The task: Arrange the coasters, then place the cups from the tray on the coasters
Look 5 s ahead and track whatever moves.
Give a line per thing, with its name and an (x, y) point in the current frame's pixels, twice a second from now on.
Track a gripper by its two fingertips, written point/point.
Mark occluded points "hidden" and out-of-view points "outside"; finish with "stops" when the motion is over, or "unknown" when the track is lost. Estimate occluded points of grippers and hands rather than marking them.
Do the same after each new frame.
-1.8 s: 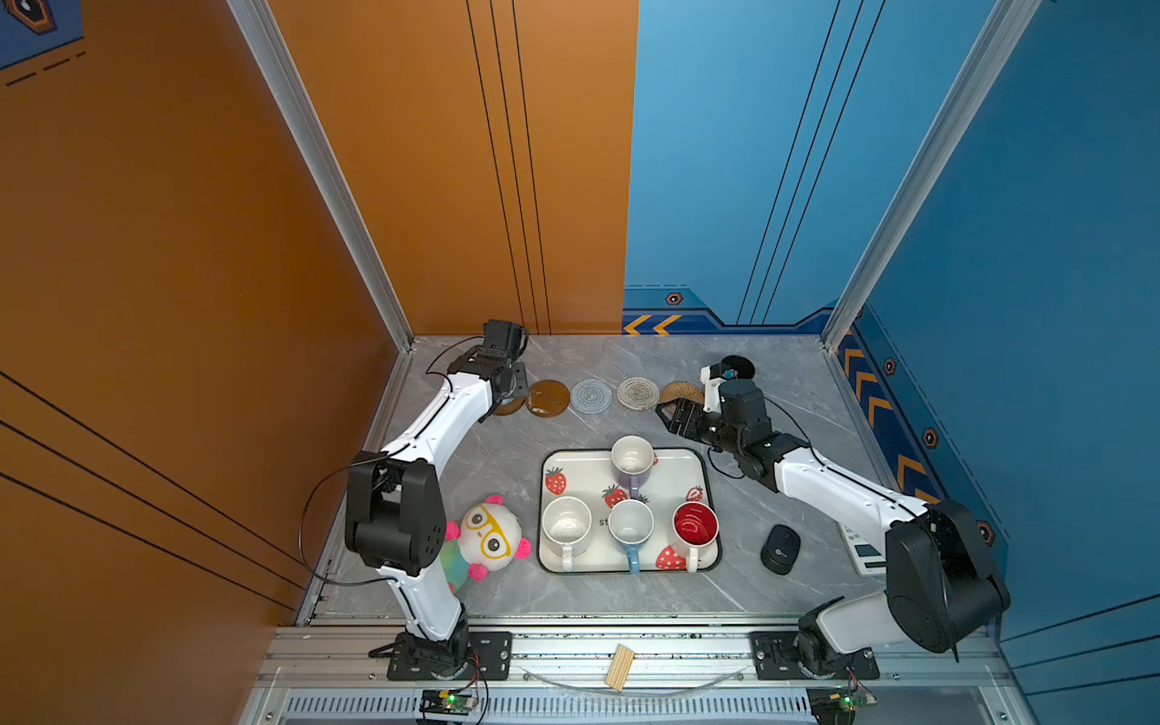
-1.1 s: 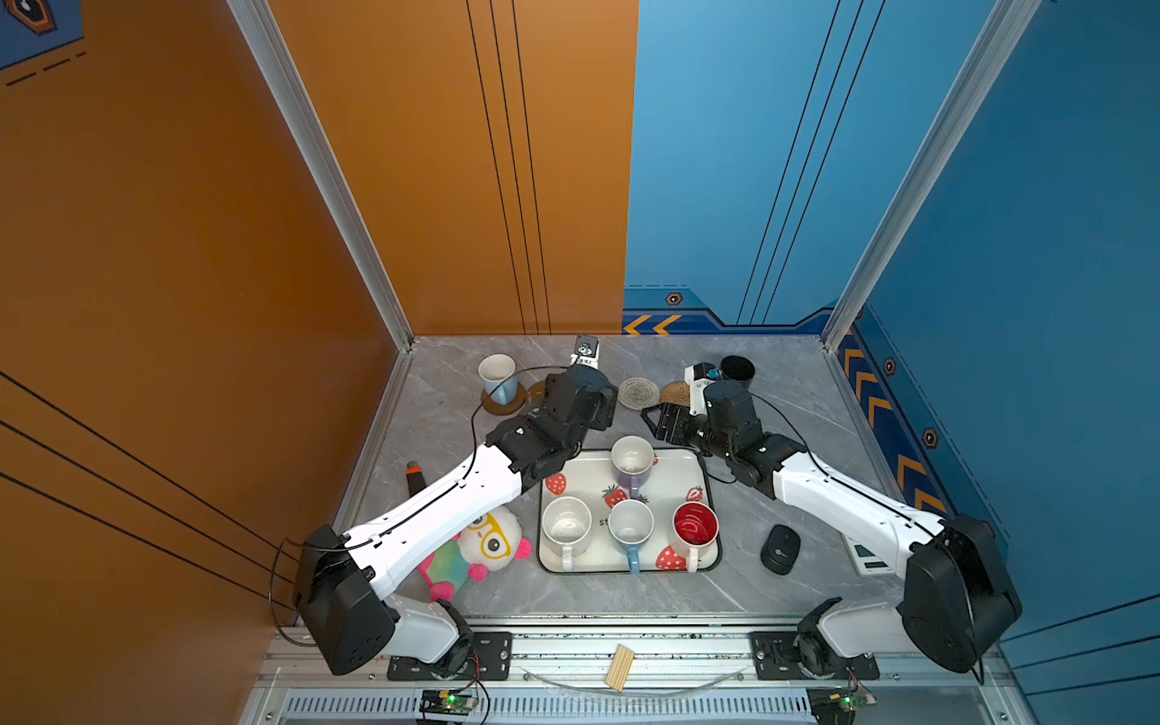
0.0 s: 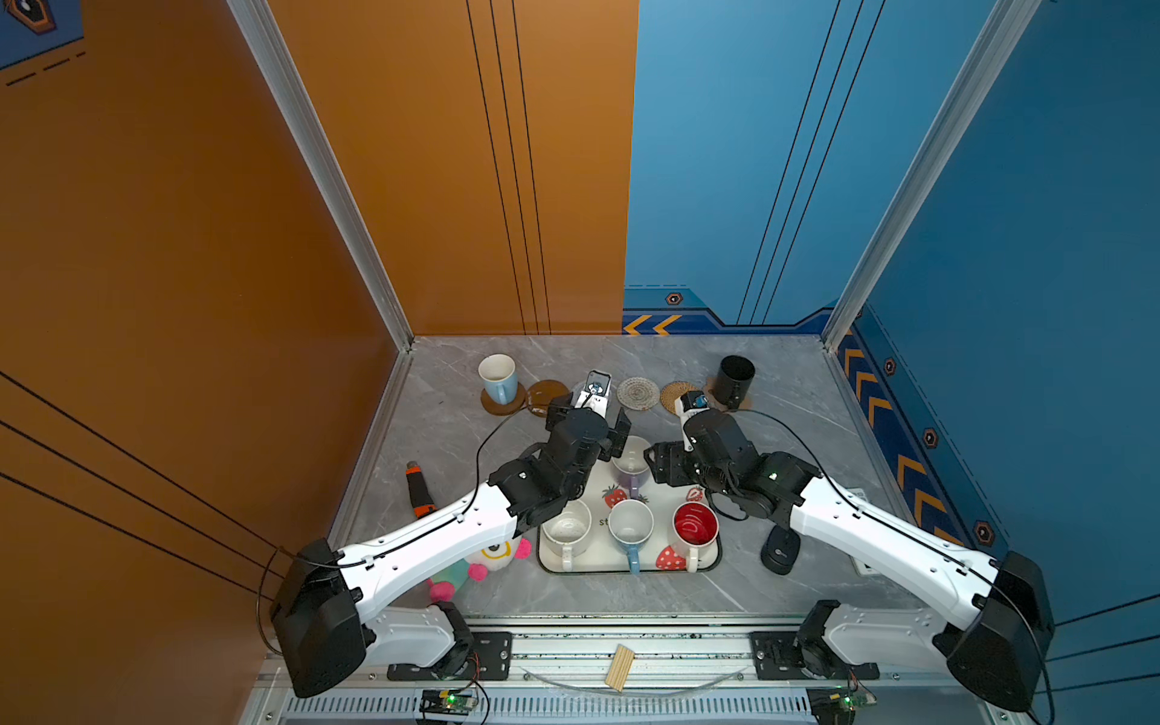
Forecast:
lavender mug with white interior: (633, 462) (633, 462) (631, 462) (630, 460) (632, 457) (635, 457) (641, 454) (643, 453) (646, 447) (660, 424) (674, 394)
robot's left gripper: (575, 396)/(621, 411) (565, 397)/(612, 411) (561, 396)/(609, 409) (559, 396)/(607, 409) stops
robot's right gripper: (648, 454)/(684, 450) (636, 476)/(671, 471) (624, 484)/(656, 481) (623, 482)/(652, 481) (629, 480)/(652, 479) (634, 480)/(656, 479) (642, 481)/(651, 481) (647, 481)/(652, 481) (652, 477)/(657, 477) (665, 450)/(669, 450) (682, 421)/(687, 421)

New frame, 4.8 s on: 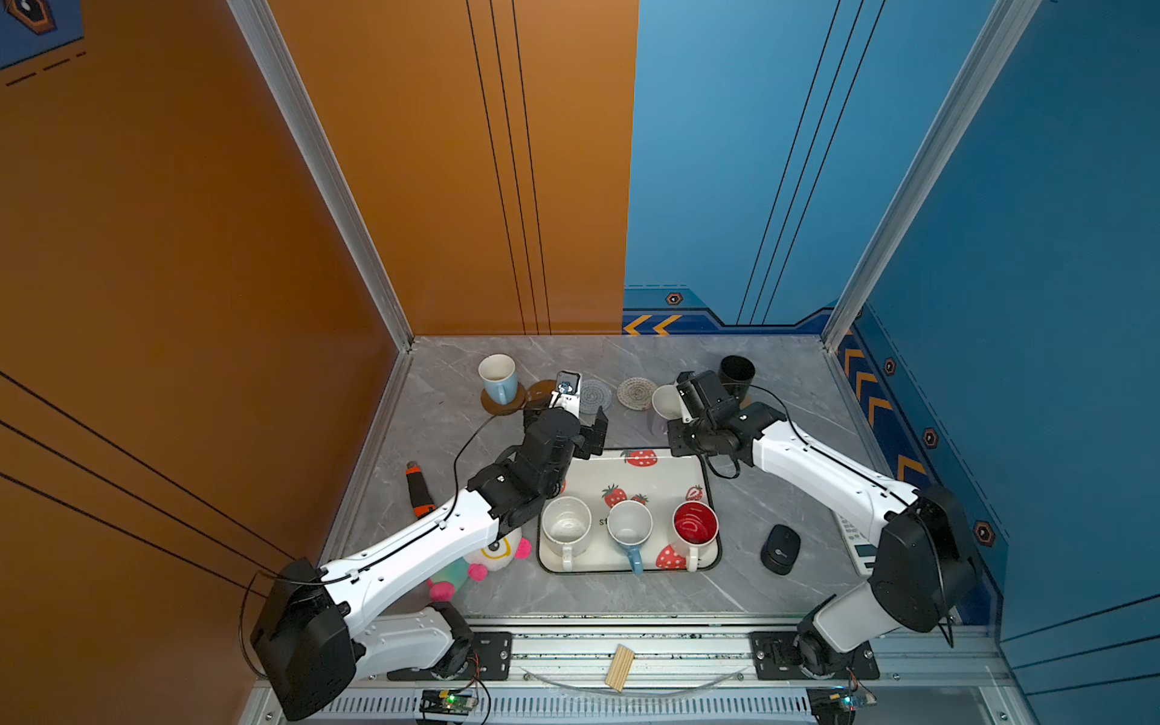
lavender mug with white interior: (669, 408) (681, 373) (681, 369) (685, 374) (685, 378) stops
robot's left gripper: (551, 399)/(599, 409) (547, 400)/(594, 410) (545, 401)/(592, 410) (544, 401)/(591, 410) (545, 401)/(591, 411) (544, 401)/(591, 410) (544, 401)/(590, 409) (542, 398)/(589, 406) (541, 401)/(588, 408) (551, 397)/(598, 407) (544, 430)/(589, 445)
robot's right gripper: (675, 437)/(679, 436) (684, 401)/(688, 401) (685, 392)/(689, 392) (692, 396)/(695, 396) (690, 401)/(694, 401) (690, 403)/(694, 403) (685, 402)/(698, 401) (683, 396)/(709, 395) (680, 384)/(715, 384) (667, 398)/(700, 401) (664, 398)/(696, 401)

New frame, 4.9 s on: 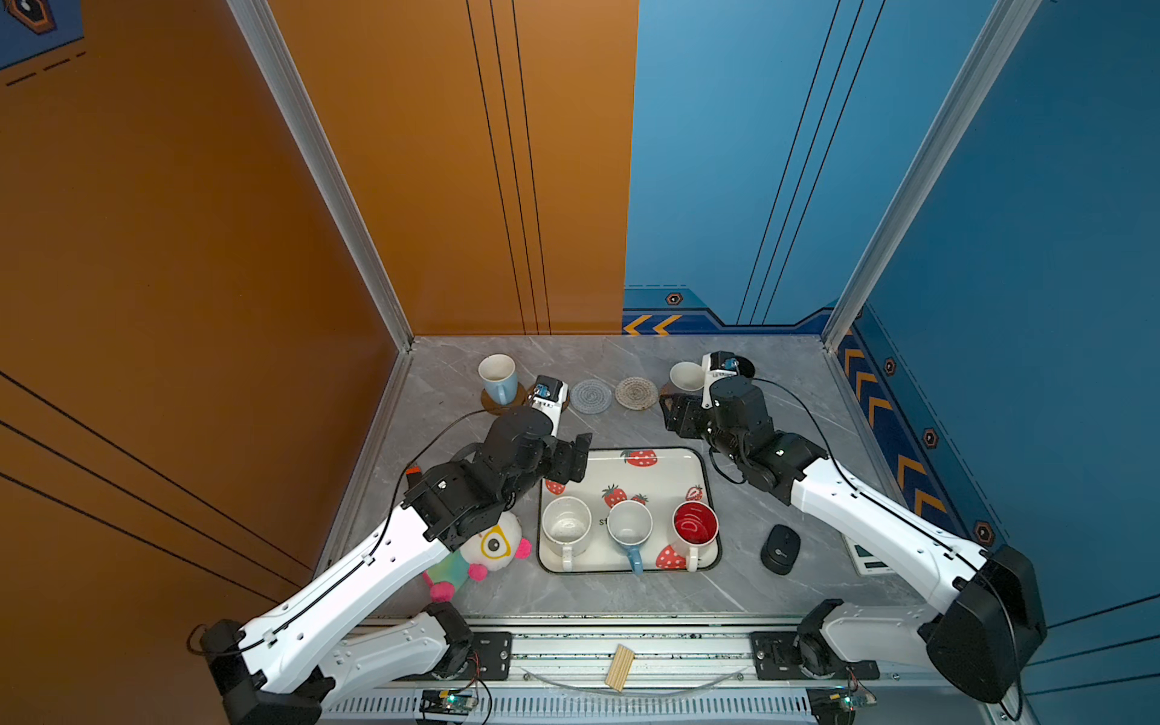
white mug: (567, 526) (567, 526) (567, 526) (567, 526) (567, 526) hidden hidden hidden hidden (556, 500) hidden
robot's left gripper: (545, 424)/(591, 438) (533, 478)/(574, 494) (539, 532)/(579, 551) (537, 557)/(577, 572) (550, 552)/(583, 561) (557, 556)/(579, 562) (560, 560)/(574, 563) (559, 558)/(567, 559) (555, 556)/(564, 558) (545, 541)/(554, 542) (543, 481)/(551, 481)

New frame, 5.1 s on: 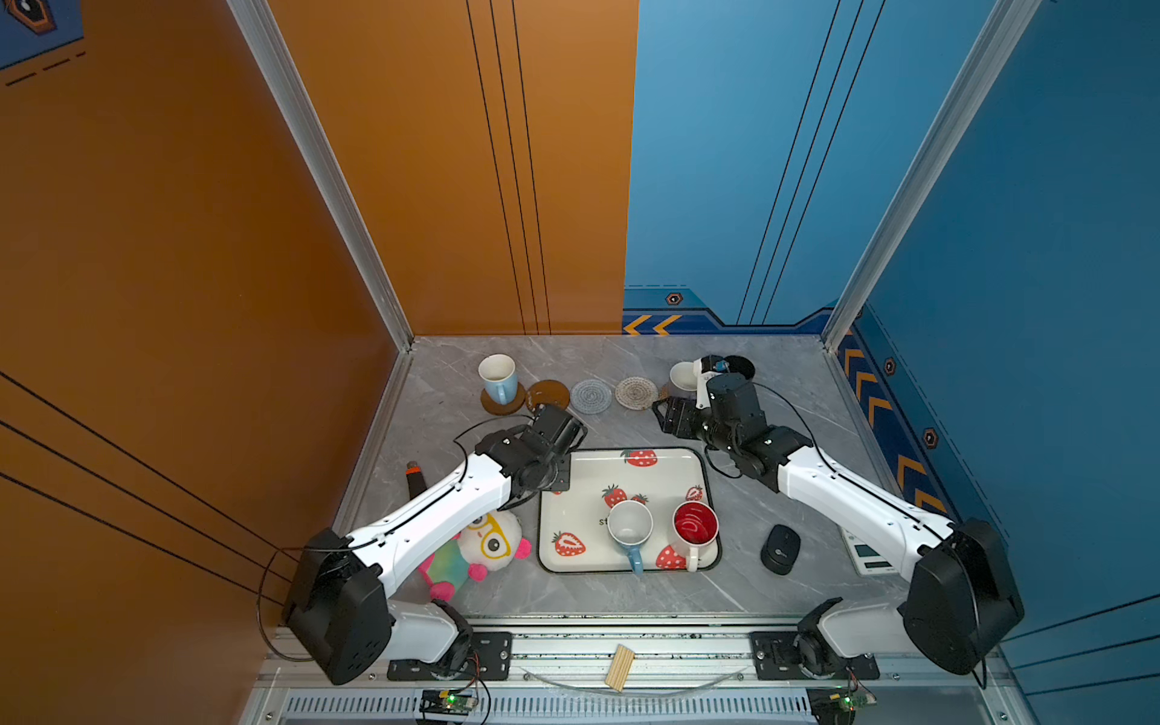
robot's left gripper: (544, 471)/(552, 471) (553, 413)/(561, 413) (555, 399)/(562, 399) (544, 400)/(551, 400) (544, 402)/(551, 401) (543, 403)/(550, 402) (543, 401)/(552, 400) (540, 399)/(553, 397) (553, 384)/(575, 384) (583, 401)/(608, 405) (581, 397)/(608, 401)
robot's right gripper: (656, 406)/(685, 410) (656, 411)/(685, 414) (666, 408)/(695, 412) (667, 408)/(695, 412) (666, 409)/(695, 413) (665, 411)/(693, 415) (664, 411)/(693, 415) (664, 411)/(693, 416) (656, 413)/(686, 416) (673, 420)/(707, 420) (698, 476)/(733, 474)

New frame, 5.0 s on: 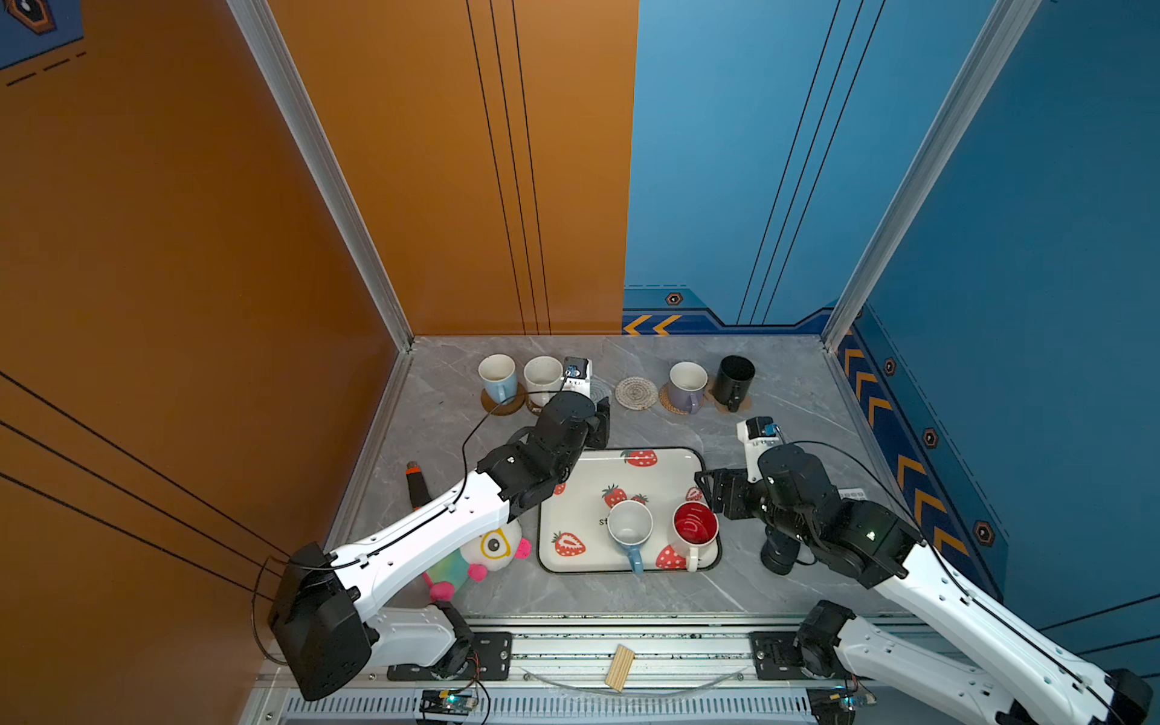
white mug with red interior: (694, 529) (694, 529) (694, 529) (694, 529) (694, 529) (694, 529) (694, 527) (696, 526) (694, 518) (691, 497) (684, 469)
robot's right gripper: (698, 476)/(733, 474) (693, 532)/(727, 526) (692, 555)/(727, 552) (685, 552)/(720, 551) (677, 559)/(712, 558) (684, 557)/(705, 556) (688, 558)/(701, 557) (692, 558)/(698, 557) (692, 551)/(698, 550) (692, 534)/(697, 533) (687, 501)/(693, 499)

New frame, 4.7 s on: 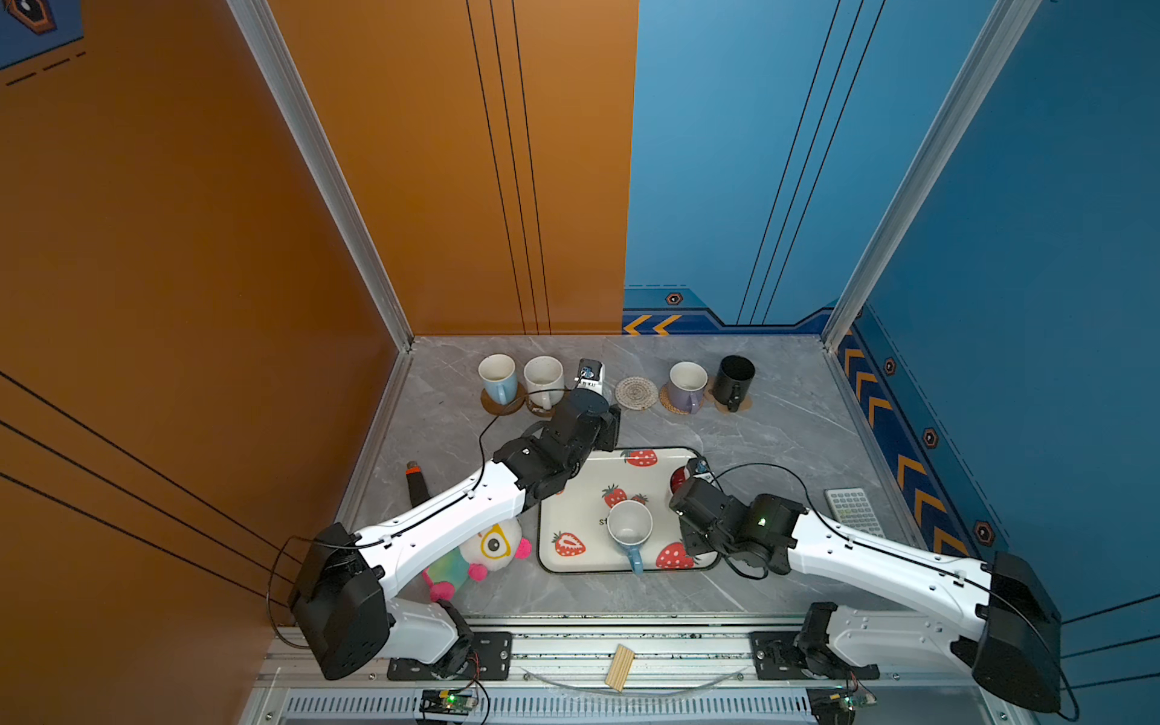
white mug with red interior: (691, 489) (680, 455) (658, 424) (640, 397) (636, 381) (636, 366) (638, 375) stops
robot's left gripper: (588, 402)/(617, 408) (574, 396)/(604, 401) (572, 400)/(602, 405) (558, 404)/(588, 407) (555, 405)/(585, 408) stops
robot's right gripper: (692, 524)/(697, 523) (684, 489)/(690, 488) (664, 452)/(669, 451) (647, 422)/(652, 421) (640, 403)/(645, 402) (639, 386)/(643, 386) (640, 394)/(645, 393) stops

